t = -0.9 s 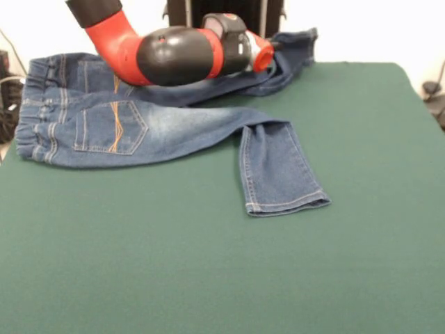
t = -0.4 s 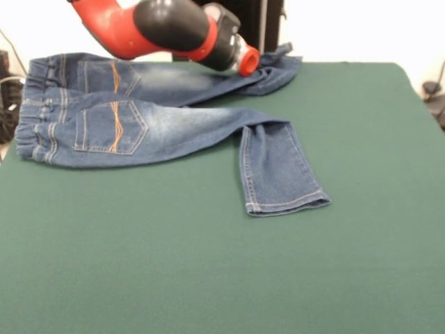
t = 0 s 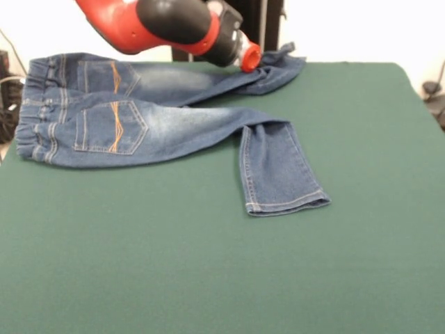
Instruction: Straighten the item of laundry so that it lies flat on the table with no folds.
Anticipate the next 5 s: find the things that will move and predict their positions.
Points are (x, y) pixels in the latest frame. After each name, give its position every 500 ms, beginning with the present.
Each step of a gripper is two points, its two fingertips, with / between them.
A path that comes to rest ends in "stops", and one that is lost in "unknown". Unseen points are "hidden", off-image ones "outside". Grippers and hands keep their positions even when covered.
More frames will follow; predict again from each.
blue denim jeans: (168, 118) (169, 118) (169, 118) (170, 119) (171, 120) (175, 123) stops
gripper: (264, 68)/(264, 68) (270, 70)/(265, 68) (278, 73)/(265, 67) (282, 74)/(269, 68) (298, 86)/(284, 82) (327, 96)/(312, 94) (360, 67)/(343, 67) (366, 33)/(347, 35) (289, 44)/(268, 42) (235, 75)/(215, 69) (213, 106)/(199, 98)

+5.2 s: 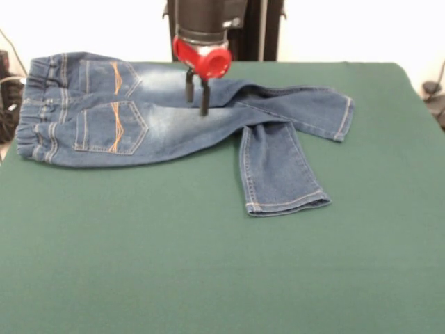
blue denim jeans: (177, 124) (177, 124) (179, 125) (182, 125) (189, 125) (193, 126) stops
gripper: (201, 114)/(191, 104) (188, 127)/(186, 115) (193, 134)/(196, 121) (217, 125)/(220, 112) (223, 111)/(227, 98) (231, 98)/(235, 85) (240, 91)/(243, 77) (244, 52)/(242, 35) (190, 56)/(187, 39) (135, 85)/(133, 71) (112, 110)/(109, 97)

